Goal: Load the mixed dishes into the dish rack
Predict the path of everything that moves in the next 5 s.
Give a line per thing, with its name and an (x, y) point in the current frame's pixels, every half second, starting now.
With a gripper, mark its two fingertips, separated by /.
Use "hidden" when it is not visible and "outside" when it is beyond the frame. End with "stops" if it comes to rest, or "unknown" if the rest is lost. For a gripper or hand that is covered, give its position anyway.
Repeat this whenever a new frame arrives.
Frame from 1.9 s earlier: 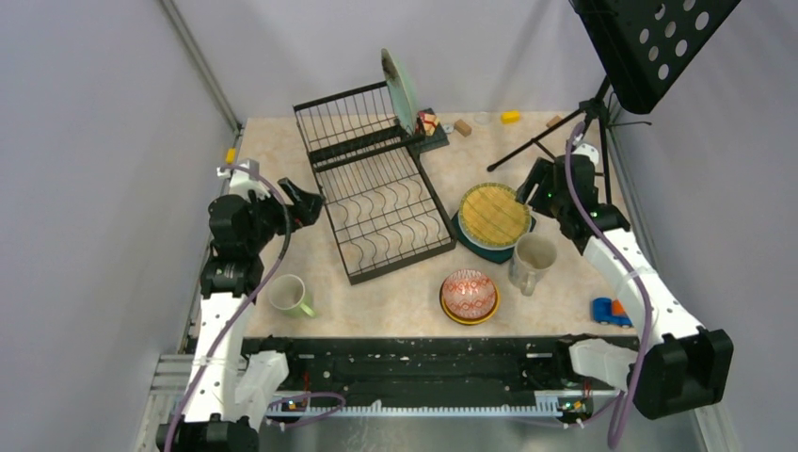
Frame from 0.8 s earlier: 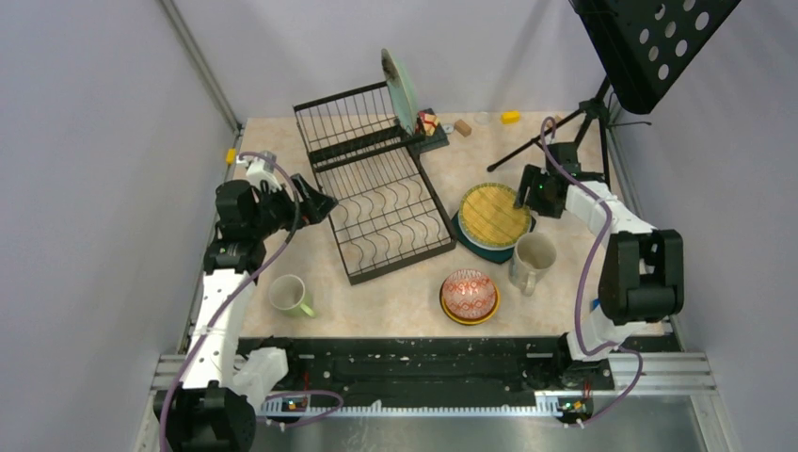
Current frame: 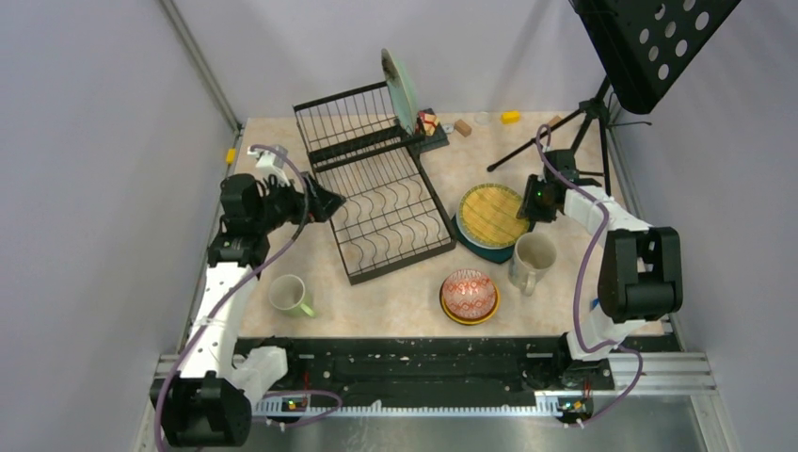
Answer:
yellow woven plate: (494, 215) (494, 215) (491, 212) (491, 213) (489, 213) (486, 211) (485, 209) (486, 210) (484, 210) (487, 205) (505, 192)
robot's left gripper: (320, 198)/(345, 197) (379, 210)/(402, 224) (436, 190)/(458, 204) (449, 181)/(473, 194) (455, 194)/(477, 204) (459, 198)/(466, 201) (457, 196)/(462, 198) (461, 196)/(465, 197) (462, 191)/(466, 192) (476, 187)/(485, 191) (472, 173)/(487, 181)
robot's right gripper: (520, 216)/(528, 218) (523, 217)/(529, 218) (522, 213)/(527, 215) (522, 208)/(525, 208) (523, 213)/(525, 214) (519, 210)/(521, 211) (513, 203)/(517, 205) (503, 203)/(507, 207) (500, 207)/(505, 211) (503, 206)/(504, 207) (522, 192)/(524, 193)

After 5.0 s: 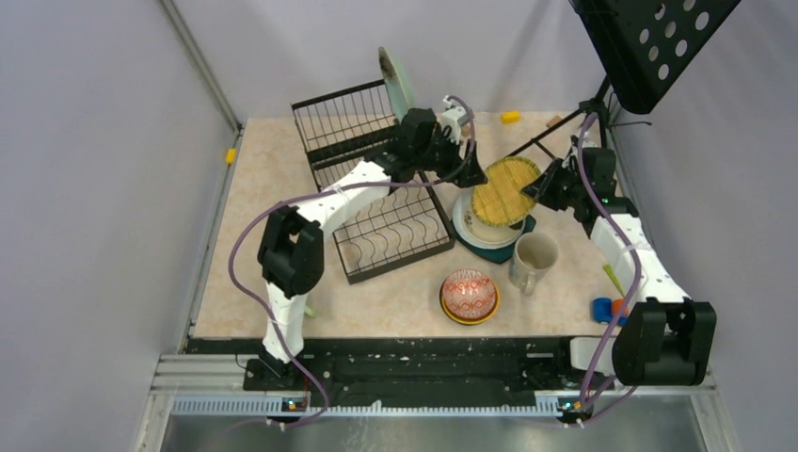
yellow woven plate: (506, 191) (514, 181) (499, 161) (478, 145) (428, 145) (407, 96) (367, 95) (368, 83) hidden hidden hidden
robot's left gripper: (470, 171)/(487, 180) (459, 170)/(479, 186) (411, 135)/(442, 159) (322, 132)/(363, 136) (261, 156)/(295, 138) (282, 162)/(313, 145) (286, 162)/(316, 146) (295, 164)/(322, 151) (298, 165)/(326, 152) stops
robot's right gripper: (524, 191)/(526, 192) (531, 180)/(533, 181) (529, 151)/(532, 151) (503, 140)/(505, 140) (449, 138)/(451, 137) (428, 94)/(431, 92) (382, 92)/(384, 91) (376, 80)/(379, 79) (385, 85)/(388, 84) (385, 87)/(387, 86) (384, 92)/(386, 91)

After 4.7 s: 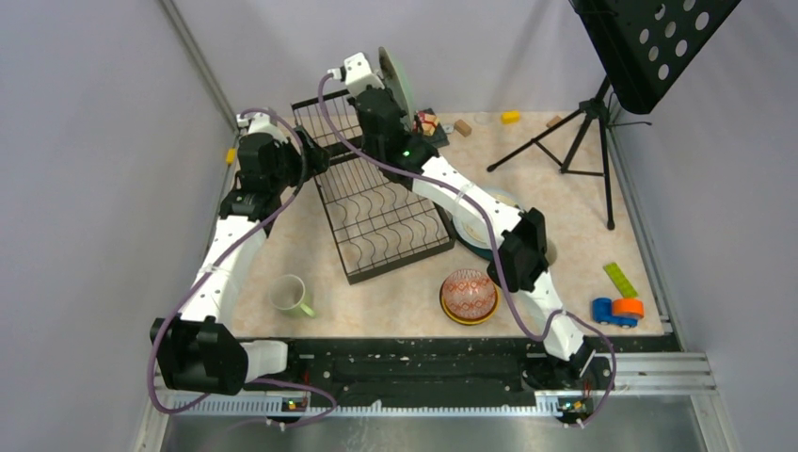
robot's left gripper: (300, 165)/(328, 153) (302, 165)/(329, 153) (303, 166)/(329, 153) (303, 166)/(330, 154) (302, 167)/(330, 154) (296, 167)/(326, 153) (280, 161)/(313, 145) (315, 142)/(352, 147) (379, 158)/(409, 181) (391, 178)/(418, 199) (386, 183)/(415, 203)
robot's right gripper: (384, 91)/(386, 90) (387, 94)/(389, 93) (387, 97)/(393, 95) (382, 99)/(394, 95) (379, 95)/(395, 89) (377, 85)/(395, 80) (394, 64)/(416, 60) (434, 87)/(455, 84) (532, 142)/(550, 144) (526, 191)/(540, 194) (516, 211)/(529, 214)

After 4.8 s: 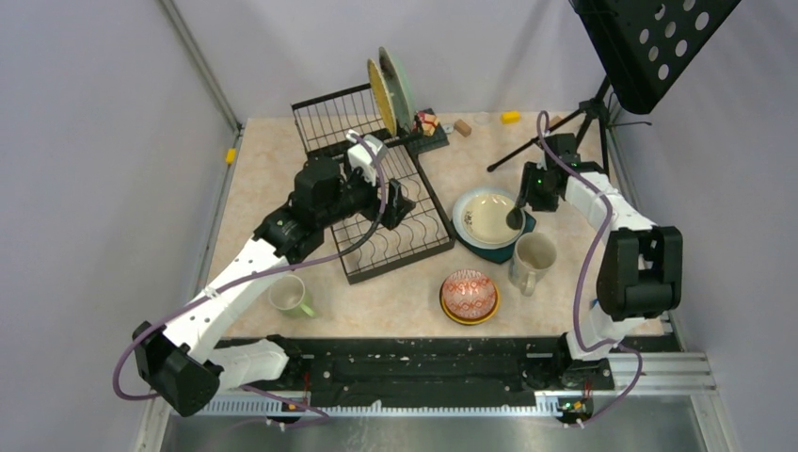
cream patterned plate: (493, 218) (493, 218) (500, 220) (498, 218) (494, 216) (492, 215) (489, 214) (490, 212) (485, 215) (487, 210) (487, 203)
robot's left gripper: (386, 183)/(415, 203) (387, 185)/(416, 205) (386, 185)/(415, 205) (414, 193)/(439, 214) (459, 193)/(483, 208) (461, 204)/(485, 215) (464, 203)/(480, 209) (465, 208)/(470, 210) (470, 207)/(477, 209) (474, 200)/(474, 200) (473, 188)/(473, 189)
robot's right gripper: (518, 206)/(532, 209) (515, 218)/(528, 221) (527, 216)/(531, 217) (526, 211)/(528, 211) (522, 213)/(523, 213) (519, 214)/(520, 214) (517, 209)/(517, 210) (517, 201)/(518, 201) stops

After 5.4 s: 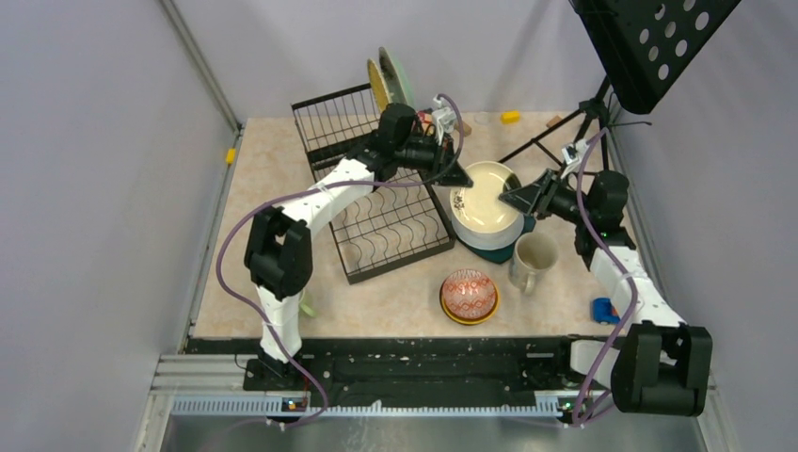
cream patterned plate: (485, 197) (486, 191) (487, 182) (488, 173) (474, 158) (407, 130) (361, 87) hidden hidden hidden hidden
robot's left gripper: (472, 182)/(472, 183) (472, 177)/(472, 177) (467, 168)/(475, 177) (440, 146)/(461, 167) (361, 122)/(400, 132) (257, 147)/(292, 128) (275, 163)/(304, 144) (287, 165)/(314, 148) stops
robot's right gripper: (501, 195)/(505, 195) (497, 195)/(500, 194) (493, 193)/(494, 193) (507, 183)/(508, 183) (488, 161)/(491, 161) (426, 132)/(428, 130) (377, 89)/(380, 88) (362, 98)/(364, 97) (367, 99)/(369, 98) (369, 102)/(372, 101) (371, 110)/(374, 109)

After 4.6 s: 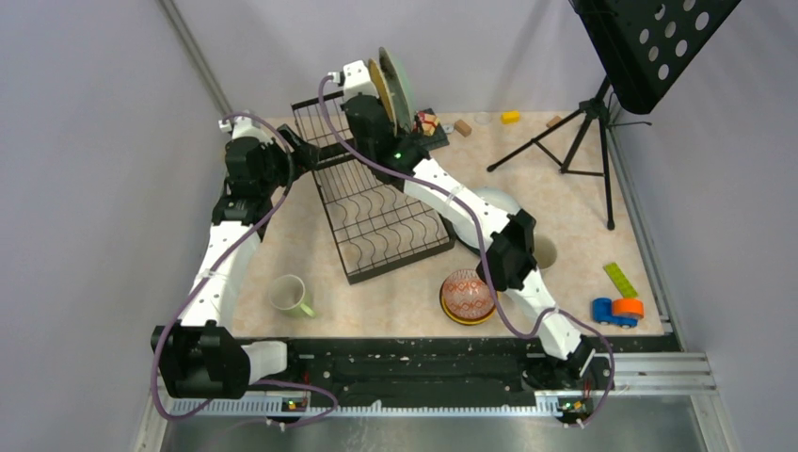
robot's left gripper: (290, 164)/(316, 148) (291, 164)/(317, 148) (292, 164)/(317, 148) (292, 164)/(317, 148) (284, 162)/(312, 145) (280, 154)/(311, 140) (316, 136)/(345, 143) (369, 150)/(393, 171) (378, 158)/(403, 180) stops
robot's right gripper: (371, 104)/(373, 103) (369, 112)/(376, 110) (365, 112)/(378, 109) (360, 93)/(374, 90) (349, 91)/(364, 87) (374, 85)/(390, 81) (462, 105)/(477, 106) (499, 146)/(512, 151) (525, 184)/(537, 191) (516, 211)/(527, 218) (509, 216)/(517, 221)

